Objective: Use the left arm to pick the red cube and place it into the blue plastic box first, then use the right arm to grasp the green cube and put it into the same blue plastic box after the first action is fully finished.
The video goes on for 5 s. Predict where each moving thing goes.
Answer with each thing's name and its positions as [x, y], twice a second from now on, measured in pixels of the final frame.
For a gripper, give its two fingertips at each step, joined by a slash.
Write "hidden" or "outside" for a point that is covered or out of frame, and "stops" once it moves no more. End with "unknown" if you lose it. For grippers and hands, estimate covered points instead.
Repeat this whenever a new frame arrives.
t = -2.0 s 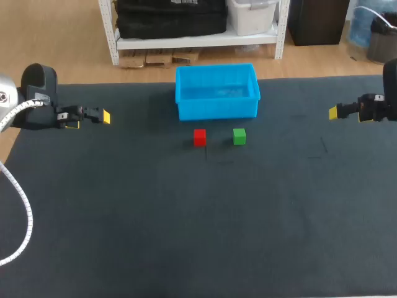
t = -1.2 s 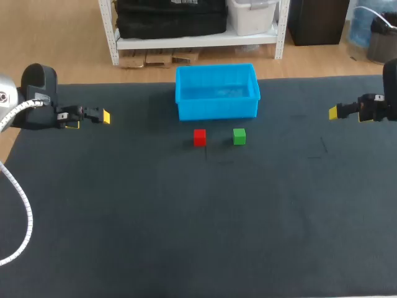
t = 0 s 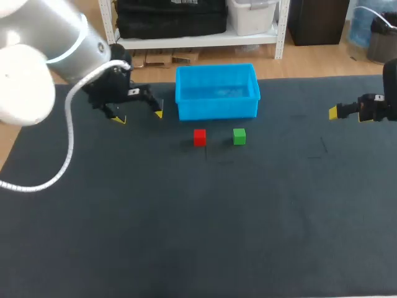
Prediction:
robot's left gripper: [124, 120]/[158, 115] [124, 117]/[160, 114] [141, 121]/[177, 118] [166, 118]/[201, 116] [174, 120]/[208, 118] [176, 120]/[210, 118] [178, 128]/[212, 126] [183, 137]/[215, 136] [180, 140]/[212, 139] [179, 139]/[211, 138] [191, 138]/[203, 137]

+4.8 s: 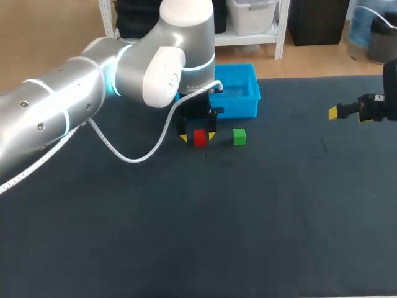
red cube: [200, 138] [200, 137] [201, 119] [197, 106] [191, 99] [187, 96] [182, 92] [186, 82] [192, 80] [198, 85] [201, 89]
robot's left gripper: [185, 139]/[206, 137] [193, 137]/[204, 136] [194, 121]/[205, 121] [190, 102]/[202, 103] [185, 99]/[197, 100] [183, 92]/[194, 94] [178, 88]/[188, 90] [182, 77]/[192, 80] [190, 76]/[199, 78] [195, 82]/[204, 84] [198, 88]/[207, 90]

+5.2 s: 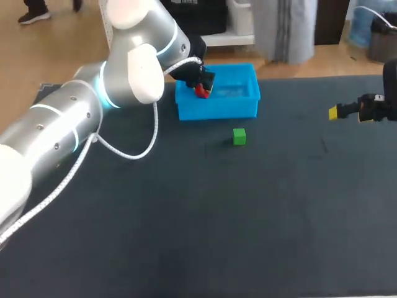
red cube: [202, 91] [208, 103] stops
robot's left gripper: [199, 89]/[208, 91] [194, 88]/[214, 92] [190, 75]/[217, 82] [183, 74]/[212, 81] [163, 90]/[194, 97] [138, 118]/[169, 125] [123, 127]/[152, 136] stops
robot's right gripper: [330, 117]/[358, 119] [330, 117]/[358, 119] [330, 117]/[358, 119] [330, 117]/[358, 119] [330, 117]/[358, 119] [330, 117]/[358, 119] [330, 117]/[358, 119] [330, 116]/[358, 117] [299, 112]/[329, 107] [263, 120]/[297, 121] [262, 118]/[295, 119]

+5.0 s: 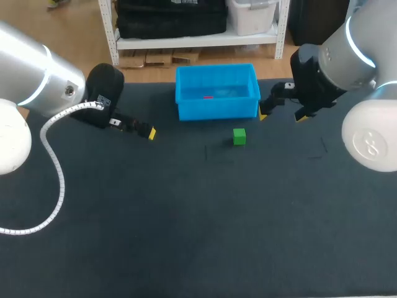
green cube: [239, 137] [239, 137] [239, 137] [239, 137] [239, 137] [239, 137] [239, 137] [240, 137] [244, 132] [244, 108] [245, 93]
robot's right gripper: [262, 118]/[295, 119] [258, 119]/[293, 123] [237, 121]/[272, 121] [232, 124]/[266, 124] [233, 124]/[267, 123] [229, 133]/[262, 131] [227, 139]/[259, 137] [231, 140]/[254, 138] [238, 138]/[249, 138] [237, 112]/[248, 112] [237, 91]/[248, 92]

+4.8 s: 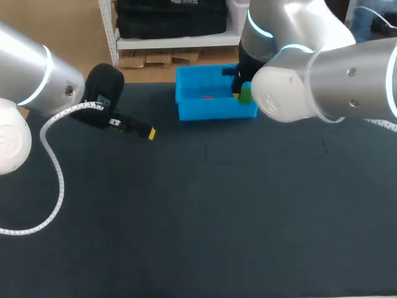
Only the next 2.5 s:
green cube: [246, 95] [245, 90] [241, 85] [233, 81] [226, 78] hidden
robot's right gripper: [238, 98]/[250, 98] [236, 86]/[247, 88] [234, 87]/[244, 89] [226, 81]/[237, 82] [219, 78]/[229, 79] [220, 83]/[230, 83]

